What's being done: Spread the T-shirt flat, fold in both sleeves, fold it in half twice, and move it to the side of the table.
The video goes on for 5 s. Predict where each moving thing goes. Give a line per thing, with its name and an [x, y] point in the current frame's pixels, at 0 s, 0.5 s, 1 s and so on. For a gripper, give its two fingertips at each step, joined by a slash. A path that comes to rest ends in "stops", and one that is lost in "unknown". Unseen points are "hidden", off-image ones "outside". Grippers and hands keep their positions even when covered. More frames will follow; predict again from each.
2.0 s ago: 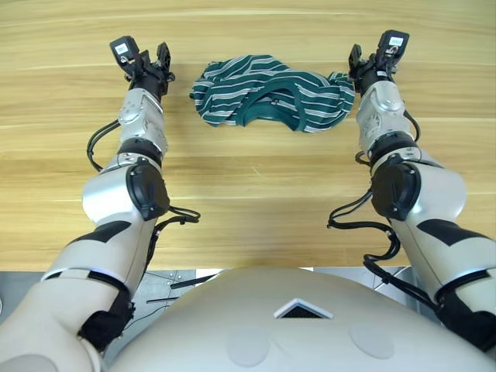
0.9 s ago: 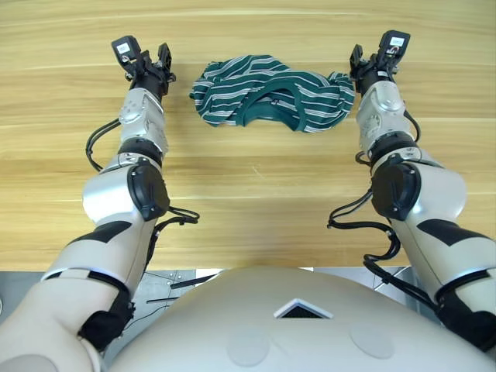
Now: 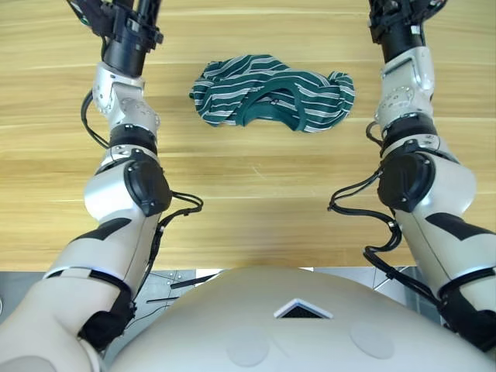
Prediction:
left gripper: outside outside outside [201, 95]/[194, 115] [208, 90]/[200, 113] [214, 97]/[206, 117] [211, 104]/[208, 108] [207, 73]/[205, 77] [206, 67]/[204, 71] [194, 68]/[192, 72] [192, 92]/[191, 96]
right gripper: outside outside outside [302, 117]/[294, 143] [305, 106]/[295, 134] [305, 106]/[295, 133] [305, 106]/[295, 133] [309, 106]/[301, 127] [318, 107]/[311, 128] [318, 118]/[316, 126] [318, 122]/[318, 125]

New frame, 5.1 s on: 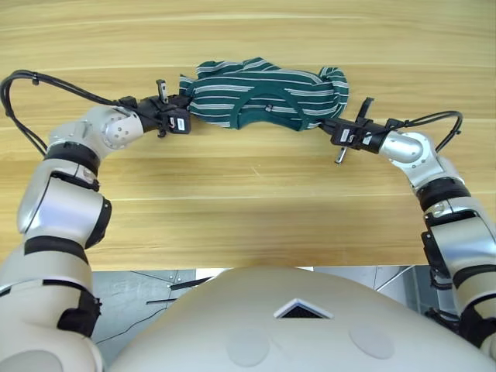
green striped T-shirt: [265, 95] [265, 95] [264, 95] [264, 95] [264, 95] [263, 93] [277, 62] [277, 55] [277, 49] [278, 74] [283, 131]
left gripper: [192, 98]/[191, 102] [177, 88]/[177, 110] [188, 95]/[189, 119] [215, 109]/[213, 128] [225, 115]/[222, 125] [221, 108]/[219, 112] [194, 0]/[191, 5] [194, 34]/[193, 39] [194, 69]/[194, 73] [198, 126]/[198, 130] [192, 172]/[192, 177]
right gripper: [319, 122]/[318, 126] [318, 122]/[317, 126] [317, 123]/[317, 127] [316, 124]/[316, 128] [316, 124]/[315, 128] [317, 125]/[316, 129] [409, 30]/[408, 37] [403, 40]/[402, 47] [397, 51]/[396, 56] [374, 106]/[374, 111] [362, 172]/[363, 178]

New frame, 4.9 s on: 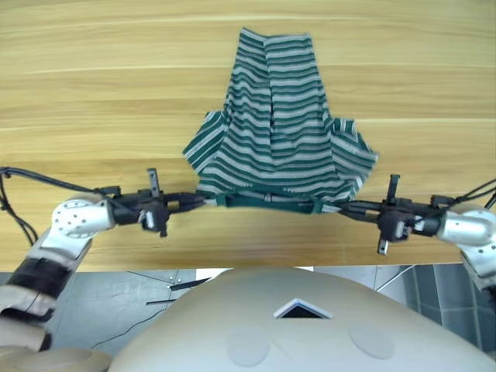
green striped T-shirt: [279, 133] [297, 122] [279, 219] [280, 183] [280, 146] [281, 110] [286, 127] [291, 143] stops
left gripper: [206, 198]/[205, 202] [136, 68]/[137, 77] [149, 245]/[144, 255] [164, 221]/[160, 230] [178, 198]/[176, 204] [193, 174]/[191, 179] [197, 166]/[198, 189] [201, 158]/[204, 199] [196, 171]/[194, 189] [191, 176]/[190, 185] [192, 179]/[191, 182]
right gripper: [335, 205]/[336, 210] [470, 42]/[469, 50] [442, 206]/[444, 214] [411, 200]/[413, 207] [381, 194]/[382, 199] [350, 188]/[350, 192] [355, 198]/[354, 208] [360, 208]/[357, 224] [393, 146]/[393, 148] [392, 154]/[392, 156] [390, 160]/[390, 163]

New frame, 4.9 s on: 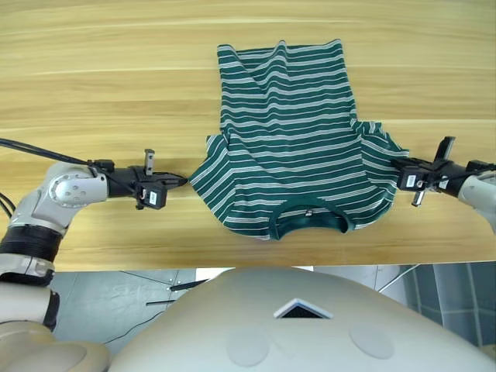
green striped T-shirt: [294, 143] [294, 143] [293, 144] [288, 146] [278, 150] [259, 151] [254, 150] [259, 150] [264, 150] stops
left gripper: [188, 179]/[188, 182] [207, 180]/[206, 183] [215, 182]/[214, 185] [204, 184]/[203, 187] [185, 186]/[184, 189] [175, 192]/[174, 195] [166, 186]/[165, 189] [167, 182]/[166, 185] [169, 180]/[169, 183] [168, 170]/[169, 177] [141, 159]/[142, 178]
right gripper: [391, 160]/[391, 163] [389, 161]/[389, 164] [387, 163]/[387, 166] [385, 168]/[385, 171] [384, 176]/[384, 179] [377, 176]/[377, 179] [373, 175]/[373, 177] [368, 180]/[368, 183] [362, 187]/[362, 190] [358, 184]/[358, 187] [359, 182]/[359, 185]

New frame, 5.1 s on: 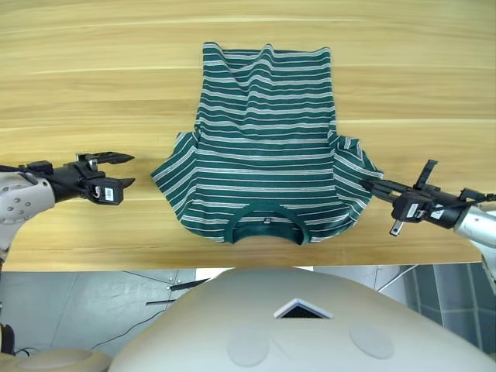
left gripper: [135, 157]/[136, 179] [153, 146]/[149, 183] [157, 156]/[153, 181] [160, 166]/[157, 178] [164, 168]/[162, 172] [176, 154]/[174, 157] [209, 155]/[207, 158] [224, 163]/[222, 166] [233, 165]/[231, 168] [239, 167]/[233, 175] [238, 155]/[231, 175]
right gripper: [360, 181]/[360, 184] [353, 182]/[353, 185] [352, 183]/[352, 187] [350, 184]/[350, 188] [349, 185]/[349, 188] [348, 184]/[348, 187] [344, 184]/[344, 187] [341, 185]/[341, 188] [338, 186]/[338, 189] [335, 185]/[335, 188] [366, 169]/[360, 178]

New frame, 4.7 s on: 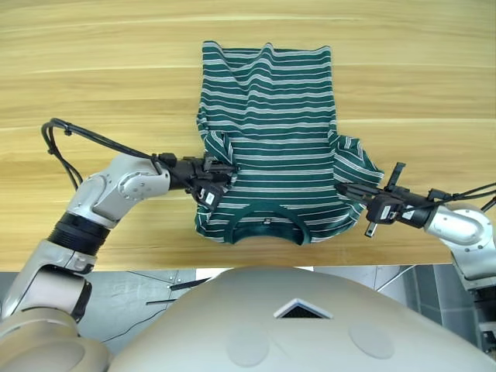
left gripper: [240, 168]/[233, 179] [237, 146]/[230, 172] [234, 123]/[228, 165] [232, 117]/[227, 162] stops
right gripper: [334, 184]/[334, 188] [387, 159]/[378, 172] [440, 134]/[422, 157] [420, 141]/[406, 164] [387, 155]/[381, 174] [380, 164]/[379, 177] [373, 171]/[374, 175] [360, 150]/[362, 154] [310, 167]/[312, 170] [301, 164]/[302, 168] [295, 162]/[297, 166]

